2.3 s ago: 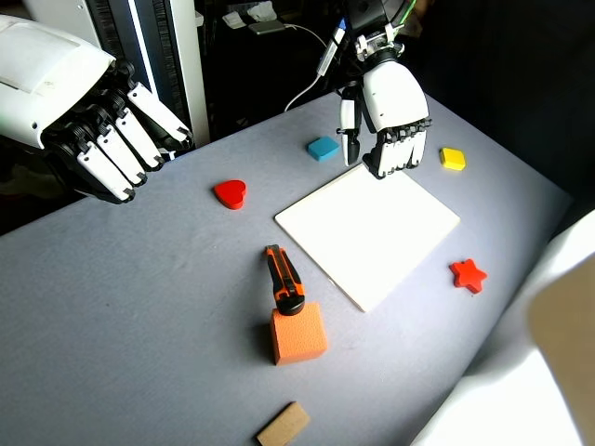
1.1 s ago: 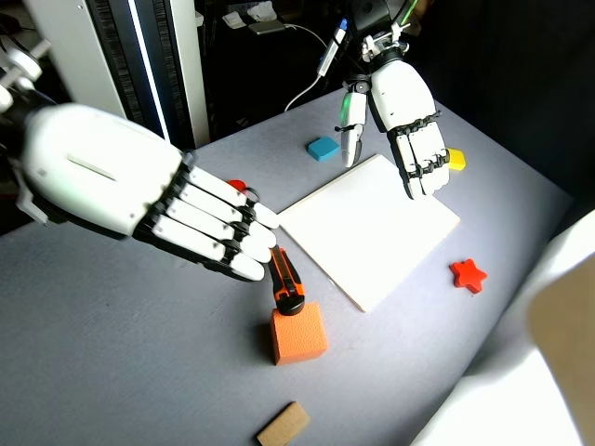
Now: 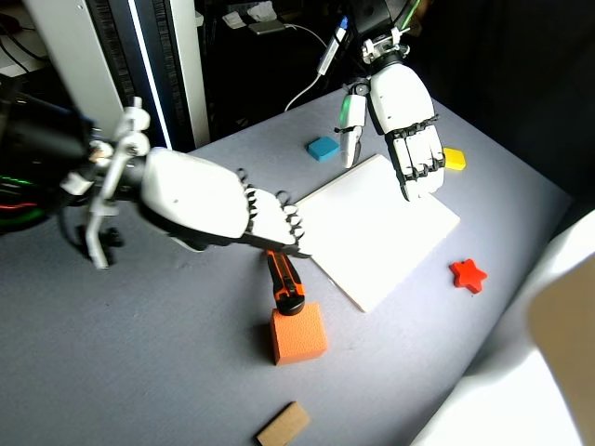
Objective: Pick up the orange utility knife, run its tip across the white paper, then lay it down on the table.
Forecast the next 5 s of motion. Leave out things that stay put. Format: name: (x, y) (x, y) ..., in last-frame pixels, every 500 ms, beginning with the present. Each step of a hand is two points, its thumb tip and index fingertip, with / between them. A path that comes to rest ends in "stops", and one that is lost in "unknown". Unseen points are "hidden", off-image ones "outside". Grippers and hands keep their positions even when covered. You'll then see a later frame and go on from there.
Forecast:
orange foam cube: (298, 334) (298, 334) (298, 334) (298, 333) (298, 333) (298, 332) (263, 337) (240, 341) stops
left robot hand: (223, 243)/(306, 254) (244, 257)/(322, 266) (264, 271)/(338, 278) (281, 283)/(351, 289) (281, 288)/(348, 297) (282, 293)/(344, 304) (271, 307)/(298, 309) (274, 294)/(275, 288) (290, 296)/(288, 288) (340, 290)/(337, 281) (369, 298)/(359, 284)

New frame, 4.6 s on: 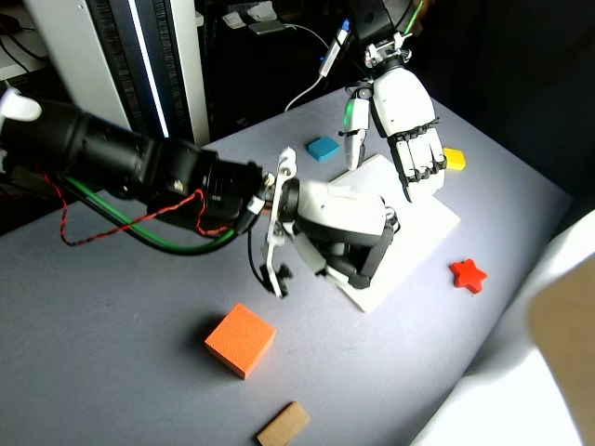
orange and black utility knife: hidden hidden (313, 232) (305, 196) (332, 226) (360, 203) (377, 201) (370, 209) (358, 216) (345, 224) (327, 223)
left robot hand: (355, 284)/(351, 275) (372, 301)/(361, 286) (308, 284)/(299, 277) (303, 247)/(292, 240) (345, 264)/(332, 253) (405, 227)/(376, 209) (427, 219)/(393, 207) (420, 226)/(385, 215) (407, 234)/(372, 222) (395, 242)/(360, 230) (374, 240)/(339, 229)
right robot hand: (352, 169)/(413, 202) (355, 170)/(416, 202) (372, 173)/(433, 200) (381, 173)/(442, 198) (384, 172)/(445, 196) (387, 172)/(445, 196) (392, 172)/(454, 196) (392, 173)/(454, 197) (390, 174)/(451, 198) stops

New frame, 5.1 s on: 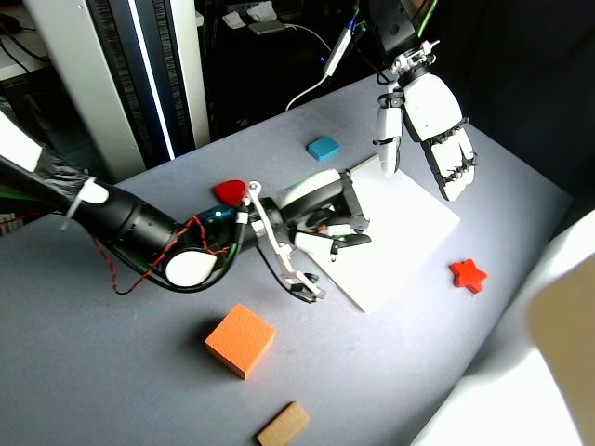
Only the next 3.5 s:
orange and black utility knife: (324, 222) (308, 203) hidden hidden hidden hidden (272, 255) (277, 253)
left robot hand: (370, 239)/(335, 229) (358, 218)/(319, 208) (319, 239)/(290, 229) (279, 259)/(261, 250) (252, 277)/(240, 269) (249, 278)/(256, 283) (233, 263)/(268, 289) (203, 257)/(236, 282)
right robot hand: (389, 175)/(448, 200) (389, 175)/(448, 200) (385, 175)/(445, 201) (381, 176)/(441, 203) (374, 177)/(432, 205) (354, 180)/(411, 211) (332, 182)/(383, 211) (326, 183)/(368, 204)

